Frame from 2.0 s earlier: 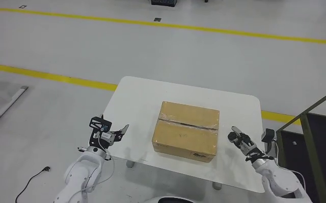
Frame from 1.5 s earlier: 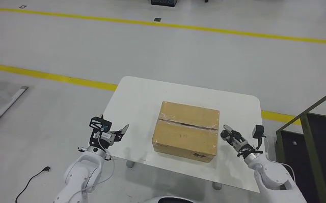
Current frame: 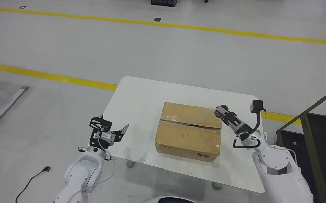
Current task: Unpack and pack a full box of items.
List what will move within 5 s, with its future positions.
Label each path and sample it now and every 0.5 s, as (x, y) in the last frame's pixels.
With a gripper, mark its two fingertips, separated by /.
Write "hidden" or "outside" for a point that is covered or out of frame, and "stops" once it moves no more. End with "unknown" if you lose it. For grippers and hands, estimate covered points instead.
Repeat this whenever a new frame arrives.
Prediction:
clear packing tape strip: (191, 120) (184, 116) (178, 114) (174, 113) (172, 113) (171, 112) (164, 108) (153, 110) (147, 112) (141, 112) (135, 112)
robot's left gripper: (100, 115)/(130, 126) (123, 110)/(151, 127) (131, 109)/(158, 128) (155, 111)/(179, 130) (166, 109)/(189, 125) (169, 109)/(179, 114) (164, 108)/(164, 108) (148, 105)/(149, 105) (140, 108)/(140, 108) (128, 108)/(138, 110) (107, 112)/(131, 117)
robot's right gripper: (216, 107)/(216, 107) (201, 103)/(201, 103) (191, 98)/(191, 98) (179, 97)/(180, 97) (175, 97)/(175, 97) (174, 100)/(174, 100) (180, 95)/(191, 96) (189, 110)/(196, 113) (192, 118)/(192, 118) stops

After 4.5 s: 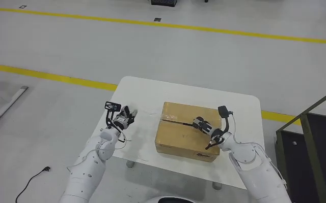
clear packing tape strip: (141, 112) (135, 112) (129, 112) (132, 112) hidden hidden hidden hidden hidden hidden hidden
robot's left gripper: (128, 108)/(138, 110) (107, 112)/(131, 117) (102, 112)/(126, 115) (102, 104)/(126, 107) (98, 102)/(123, 105) (110, 93)/(136, 106) (144, 94)/(168, 116) (147, 96)/(170, 119) (172, 106)/(186, 133) (174, 104)/(182, 131) (173, 102)/(177, 122)
robot's right gripper: (193, 120)/(193, 120) (193, 120)/(193, 120) (194, 121)/(194, 121) (185, 121)/(186, 121) (189, 122)/(189, 122) (204, 107)/(204, 107) (242, 124)/(243, 124) (239, 131)/(239, 131) (231, 138)/(231, 138) stops

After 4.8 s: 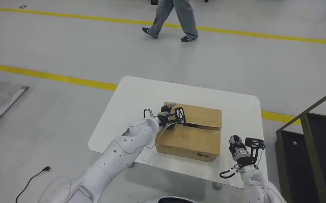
robot's left gripper: (172, 101)/(178, 126) (176, 108)/(177, 112) (177, 109)/(177, 110) (170, 86)/(178, 106) (161, 77)/(171, 100) (158, 81)/(169, 103) (158, 72)/(173, 94) (170, 82)/(185, 104) (175, 102)/(186, 131) (175, 109)/(187, 136) (177, 117)/(188, 138)
robot's right gripper: (230, 136)/(230, 136) (231, 136)/(231, 136) (239, 128)/(239, 128) (241, 125)/(241, 125) (243, 125)/(243, 125) (242, 125)/(242, 125) (245, 120)/(245, 120) (246, 115)/(246, 115) (243, 117)/(243, 117) (241, 118)/(241, 118) (242, 122)/(242, 122)

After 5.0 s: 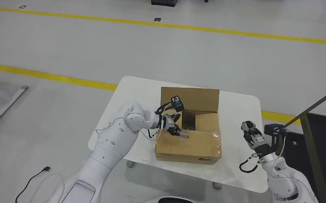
brown cardboard box: (188, 129) (188, 129) (188, 129) (189, 129) (191, 130) (190, 130) (184, 125) (182, 120) (181, 119) (181, 120) (181, 122)
robot's left gripper: (177, 117)/(188, 138) (177, 118)/(189, 139) (172, 124)/(185, 141) (174, 125)/(187, 142) (183, 136)/(187, 143) (187, 143)/(191, 151) (182, 139)/(182, 140) (178, 131)/(178, 131) (182, 134)/(184, 146) (185, 140)/(186, 168) (177, 129)/(180, 154)
robot's right gripper: (242, 122)/(242, 122) (240, 124)/(240, 124) (239, 128)/(239, 128) (230, 138)/(230, 138) (226, 138)/(226, 138) (224, 137)/(225, 137) (228, 134)/(228, 134) (233, 121)/(233, 121) (224, 119)/(224, 120) (216, 129)/(216, 129) (209, 146)/(209, 146)

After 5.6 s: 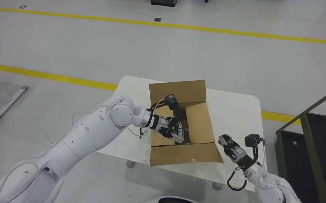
brown cardboard box: (182, 124) (180, 125) (177, 127) (174, 129) (174, 129) (174, 129) (174, 128) (175, 126) (184, 129) (192, 139) (190, 139)
clear plastic bottle: hidden hidden hidden hidden hidden hidden hidden hidden (167, 133) (179, 141) (180, 143)
small spray can: (180, 133) (179, 134) (176, 136) (174, 137) (174, 137) (174, 137) hidden (175, 135) (185, 137) (193, 146) (192, 147)
green-handled pliers: hidden hidden hidden (171, 134) (171, 134) hidden hidden hidden (180, 134) (187, 142) (187, 143)
robot's left gripper: (174, 122)/(183, 143) (174, 122)/(183, 143) (168, 119)/(180, 138) (167, 117)/(181, 138) (160, 118)/(176, 141) (157, 113)/(172, 136) (156, 113)/(166, 131) (160, 114)/(162, 116) (164, 115)/(165, 115) (161, 120)/(162, 121) (132, 111)/(155, 124)
robot's right gripper: (218, 137)/(218, 137) (217, 137)/(217, 137) (201, 152)/(201, 152) (222, 128)/(222, 128) (227, 125)/(228, 125) (226, 126)/(226, 126) (229, 126)/(229, 126) (228, 125)/(228, 125) (224, 124)/(224, 124) (219, 130)/(220, 130) (218, 134)/(218, 134)

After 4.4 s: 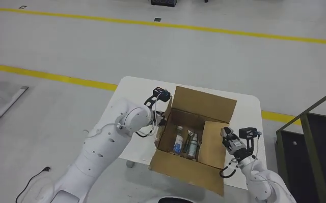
brown cardboard box: (193, 139) (191, 139) (189, 139) (189, 140) (184, 139) (179, 138) (177, 138) stops
clear plastic bottle: (178, 141) (179, 142) (180, 144) (181, 144) (175, 143) (171, 142) stops
small spray can: (193, 146) (192, 147) (192, 147) (192, 147) (185, 146) (181, 146) stops
green-handled pliers: (187, 142) (187, 143) (187, 143) (187, 143) (181, 143) (177, 142) stops
robot's left gripper: (164, 119)/(165, 119) (136, 112)/(157, 124) (124, 113)/(148, 126) (124, 99)/(151, 110) (137, 95)/(163, 107) (152, 98)/(175, 114) (157, 102)/(180, 116) (177, 121)/(197, 131) (178, 122)/(198, 132) (184, 142)/(204, 154) (183, 141)/(203, 149)
robot's right gripper: (220, 129)/(220, 129) (218, 133)/(219, 133) (218, 134)/(219, 134) (242, 131)/(242, 131) (218, 142)/(218, 142) (210, 138)/(211, 138) (227, 133)/(227, 133) (229, 134)/(230, 134) (225, 136)/(225, 136) (225, 143)/(225, 143) (214, 149)/(215, 149)

